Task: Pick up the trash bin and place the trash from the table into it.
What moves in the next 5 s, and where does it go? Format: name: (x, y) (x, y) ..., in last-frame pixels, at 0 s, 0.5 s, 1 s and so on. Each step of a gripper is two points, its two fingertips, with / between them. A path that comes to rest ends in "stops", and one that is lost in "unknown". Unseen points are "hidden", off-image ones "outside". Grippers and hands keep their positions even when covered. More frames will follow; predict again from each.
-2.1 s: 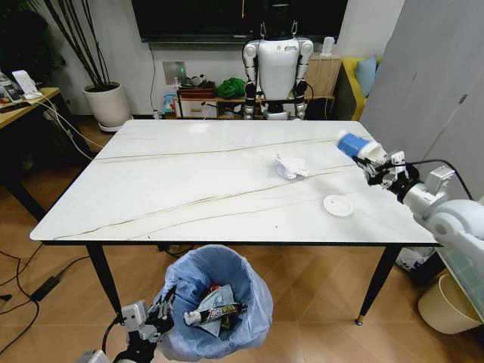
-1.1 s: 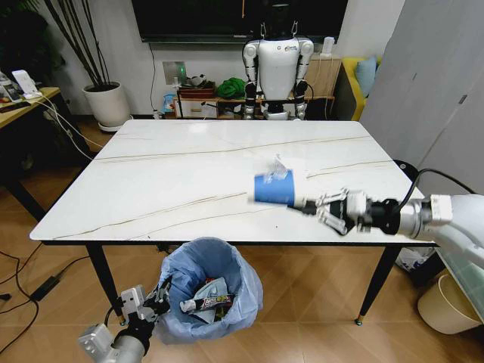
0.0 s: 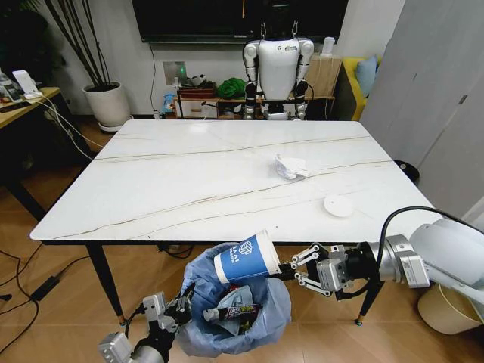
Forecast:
trash bin with blue liner: (234, 300) (234, 302) (228, 304) (224, 306) (221, 305) (221, 305) (221, 305) (222, 306) (222, 306) (229, 305) (234, 299)
blue and white paper cup: (247, 258) (247, 308) (240, 311) (237, 314) (235, 313) (235, 313) (235, 313) (235, 313) (236, 314) (243, 313) (247, 309)
white plastic cup lid: (338, 206) (338, 206) (338, 206) (338, 206) (338, 206) (340, 206) (343, 206) (345, 206) (343, 206) (295, 206) (265, 250)
robot's left gripper: (191, 285)/(192, 285) (192, 286)/(192, 286) (185, 289)/(186, 289) (181, 290)/(181, 290) (179, 289)/(180, 289) (181, 289)/(181, 289) (181, 289)/(182, 289) (182, 290)/(182, 290) (183, 290)/(183, 290) (188, 289)/(188, 289) (192, 284)/(192, 284)
robot's right gripper: (268, 276)/(268, 276) (267, 266)/(271, 285) (303, 163)/(287, 190) (332, 178)/(313, 195) (337, 200)/(322, 219) (339, 203)/(325, 220) (340, 210)/(331, 220) (339, 217)/(339, 218) (339, 215)/(339, 216) (292, 222)/(292, 222) (268, 270)/(268, 270)

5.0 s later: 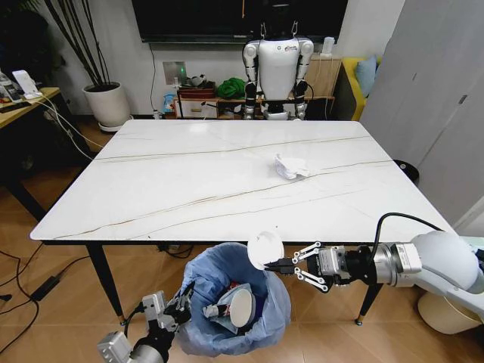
trash bin with blue liner: (234, 299) (234, 299) (231, 303) (227, 307) (223, 311) (221, 310) (219, 310) (217, 308) (217, 308) (226, 308) (231, 307)
blue and white paper cup: (247, 309) (247, 307) (244, 314) (240, 320) (237, 327) (234, 326) (232, 325) (230, 324) (231, 324) (239, 325) (243, 325)
white plastic cup lid: (265, 250) (262, 260) (255, 273) (249, 286) (242, 299) (240, 299) (238, 298) (236, 296) (237, 296) (246, 298) (251, 297)
crumpled white tissue: (291, 167) (291, 167) (291, 167) (291, 167) (291, 167) (291, 167) (291, 167) (290, 167) (288, 167) (283, 162) (268, 178)
robot's left gripper: (192, 284)/(192, 284) (192, 284)/(192, 284) (192, 282)/(192, 282) (186, 291)/(186, 291) (182, 296)/(182, 296) (180, 297)/(180, 297) (178, 295)/(178, 295) (176, 294)/(176, 294) (177, 294)/(177, 294) (186, 294)/(186, 294) (195, 291)/(195, 291)
robot's right gripper: (268, 270)/(268, 270) (265, 280)/(265, 281) (264, 270)/(267, 296) (295, 175)/(279, 204) (317, 155)/(293, 168) (301, 161)/(280, 170) (291, 156)/(270, 164) (285, 160)/(274, 165) (283, 163)/(282, 163) (279, 160)/(279, 160) (283, 170)/(283, 170)

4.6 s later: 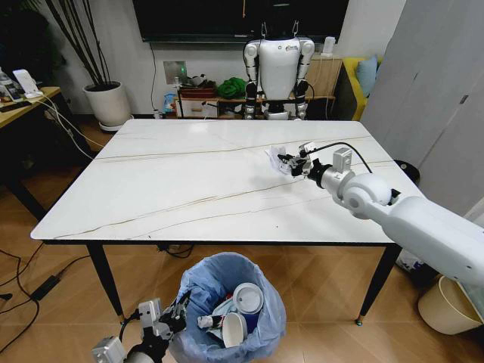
trash bin with blue liner: (228, 309) (232, 307) (231, 305) (230, 302) (229, 301) (227, 301) (222, 301) (218, 302) (216, 305) (214, 305) (206, 306)
blue and white paper cup: (240, 326) (244, 325) (243, 323) (241, 319) (240, 318) (237, 318) (234, 318) (230, 319) (228, 323) (227, 324) (219, 324)
white plastic cup lid: (248, 298) (252, 297) (252, 295) (250, 292) (248, 291) (246, 289) (242, 289) (238, 289) (237, 293) (235, 293) (227, 294)
crumpled white tissue: (281, 160) (265, 183) (241, 224) (226, 261) (223, 282) (219, 304) (212, 305) (208, 305) (206, 309) (205, 309) (198, 310)
robot's left gripper: (188, 293)/(188, 293) (194, 290)/(194, 290) (191, 287)/(191, 287) (190, 285)/(190, 285) (189, 285)/(190, 285) (186, 287)/(186, 286) (181, 284)/(182, 284) (177, 285)/(177, 285) (177, 289)/(177, 288) stops
robot's right gripper: (280, 155)/(280, 155) (275, 176)/(275, 176) (244, 220)/(244, 220) (230, 267)/(230, 267) (230, 276)/(230, 281) (248, 230)/(244, 254) (342, 157)/(319, 174) (406, 169)/(376, 178) (440, 203)/(408, 209) (457, 233)/(424, 239) (465, 253)/(430, 255)

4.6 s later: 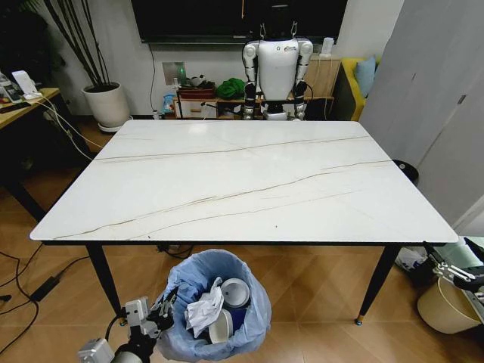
trash bin with blue liner: (214, 306) (204, 307) (194, 308) (186, 309) (187, 309) (189, 309) (191, 309) (192, 310) stops
blue and white paper cup: (227, 324) (217, 324) (207, 325) (200, 325) (201, 326) (204, 326) (205, 326) (206, 326) stops
white plastic cup lid: (234, 293) (226, 295) (217, 297) (210, 299) (211, 299) (213, 299) (214, 299) (215, 299) (216, 300) stops
crumpled white tissue: (205, 309) (196, 310) (188, 310) (181, 310) (182, 311) (186, 311) (186, 311) (187, 311) stops
robot's left gripper: (175, 289)/(175, 289) (175, 289)/(175, 289) (164, 293)/(164, 293) (154, 293)/(154, 293) (153, 292)/(154, 292) (157, 293)/(157, 293) (158, 294)/(158, 294) stops
robot's right gripper: (460, 237)/(426, 242) (465, 254)/(430, 256) stops

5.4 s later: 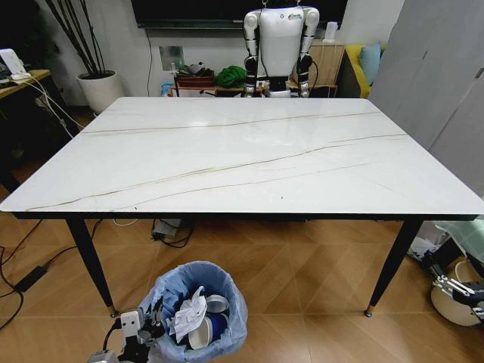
white plastic cup lid: (216, 304) (214, 306) (213, 308) (211, 307) (211, 307) (211, 306) (211, 306) (211, 307) (211, 307) (208, 309) (206, 309)
robot's left gripper: (160, 298)/(160, 298) (158, 301)/(158, 301) (157, 303)/(157, 303) (156, 303)/(156, 303) (155, 303)/(156, 303) (155, 303)/(155, 303) (156, 303)/(156, 303) (156, 304)/(156, 304) (155, 304)/(156, 304) (154, 306)/(154, 306) (152, 307)/(152, 307)

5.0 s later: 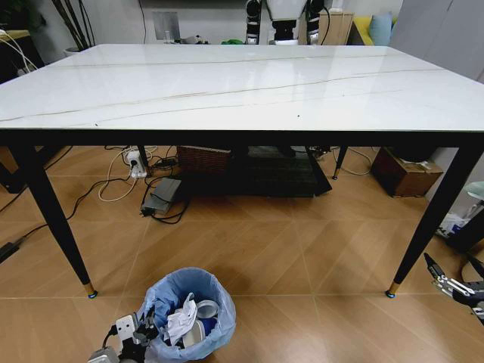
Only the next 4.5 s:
blue and white paper cup: (198, 332) (198, 331) (197, 330) (197, 329) (197, 329) (197, 327) (197, 325) (196, 322) stops
crumpled white tissue: (181, 320) (180, 319) (180, 318) (180, 317) (180, 316) (180, 315) (180, 313) stops
robot's left gripper: (152, 307)/(152, 307) (151, 307)/(151, 307) (151, 307)/(151, 306) (151, 305)/(151, 305) (151, 305)/(151, 304) (150, 305)/(151, 305) (149, 305)/(154, 303) (140, 302)/(161, 295) (125, 283)/(159, 277) (121, 272)/(157, 267)

